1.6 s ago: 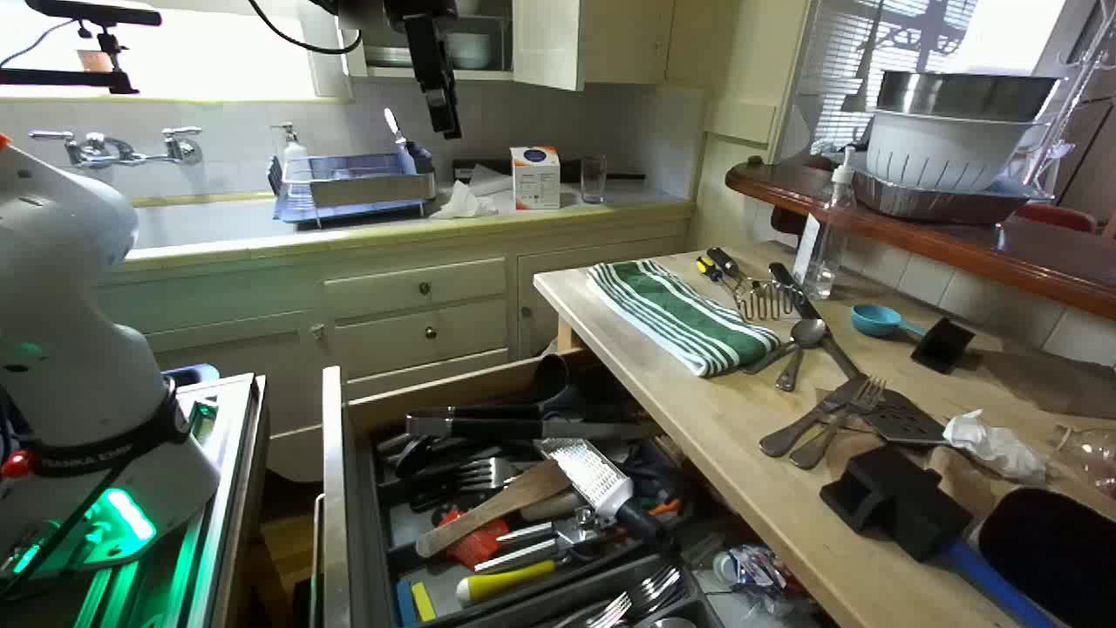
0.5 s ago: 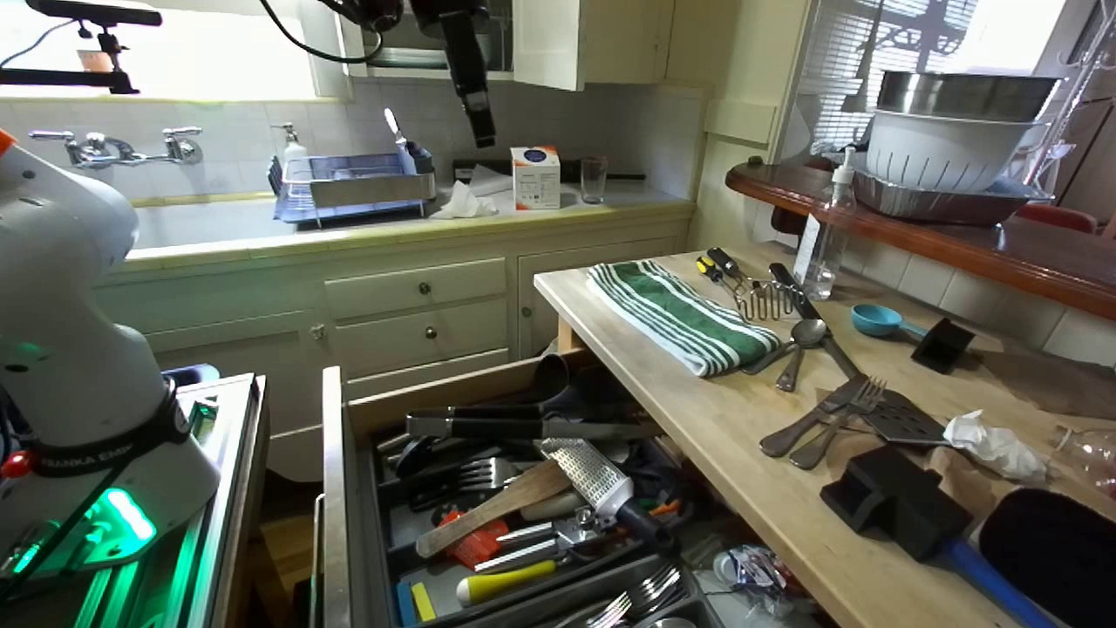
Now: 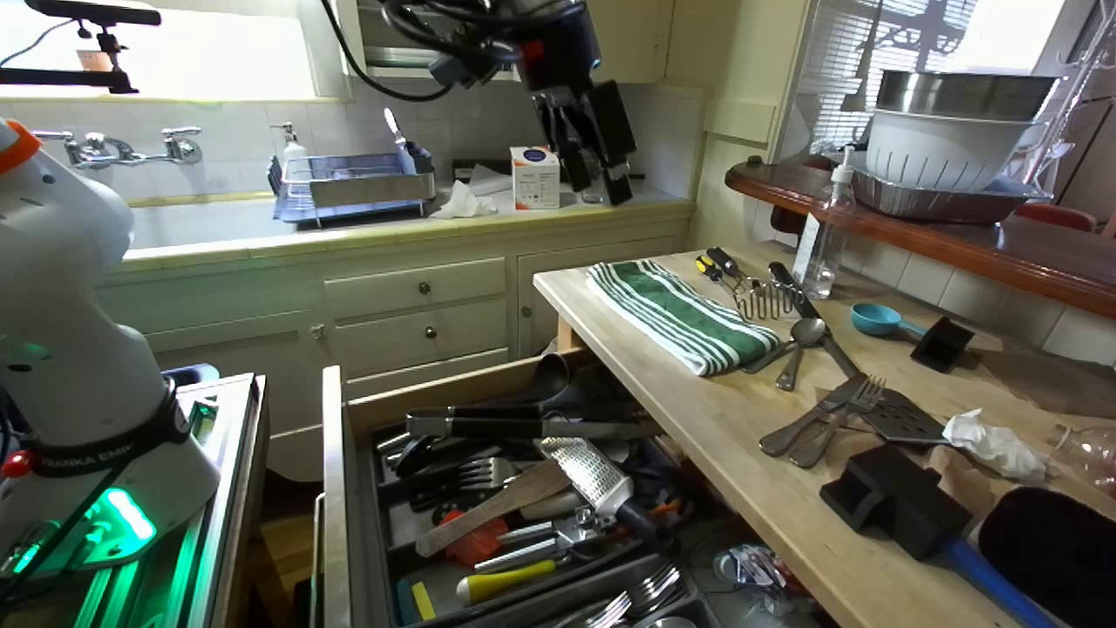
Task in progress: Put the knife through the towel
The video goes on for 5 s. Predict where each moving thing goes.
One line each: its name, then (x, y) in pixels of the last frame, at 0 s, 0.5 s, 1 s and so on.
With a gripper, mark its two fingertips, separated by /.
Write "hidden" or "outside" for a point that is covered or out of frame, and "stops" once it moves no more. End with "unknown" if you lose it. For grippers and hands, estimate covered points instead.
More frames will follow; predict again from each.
silver table knife: (816, 413) (816, 413) (816, 413) (816, 413) (816, 413) (816, 413) (816, 413) (816, 413) (816, 413) (793, 410) (770, 402)
gripper: (623, 203)/(585, 192) (642, 225)/(604, 209) (706, 272)/(659, 250) (754, 337)/(701, 304) (767, 344)/(712, 310) (792, 377)/(736, 340) (810, 405)/(760, 369) (819, 424)/(779, 395) (817, 426)/(784, 402) (786, 413)/(777, 406) (767, 417)/(758, 409)

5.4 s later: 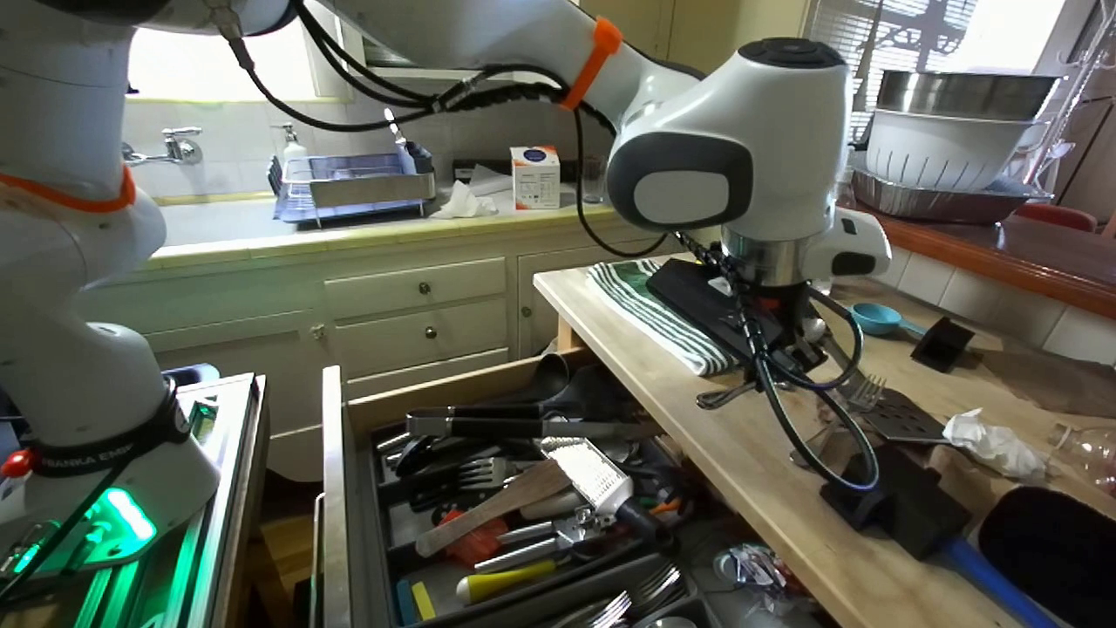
silver table knife: (765, 379) (720, 352) (660, 370) (631, 389) (625, 387) (620, 382) stops
gripper: (763, 391)/(754, 384) (713, 361)/(704, 355) (655, 379)/(645, 372) (625, 398)/(617, 391) (625, 395)/(617, 389) (624, 391)/(615, 385) stops

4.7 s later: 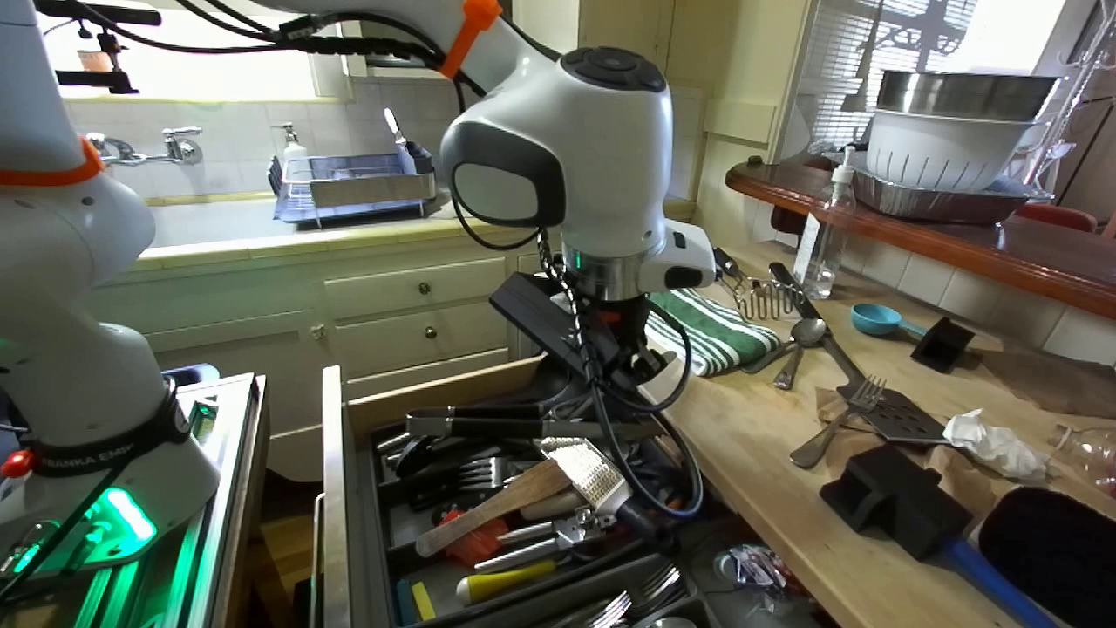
silver table knife: (610, 382) (617, 381) (628, 376) (652, 367) (672, 370) (687, 366) (697, 367) (700, 374) (707, 373) (716, 370) (725, 367)
gripper: (615, 393)/(606, 386) (619, 392)/(611, 385) (630, 388)/(623, 381) (654, 370)/(647, 363) (670, 378)/(662, 372) (688, 374)/(680, 368) (697, 371)/(689, 366) (701, 384)/(692, 379) (711, 375)/(702, 371) (718, 363)/(709, 359) (728, 372)/(719, 369)

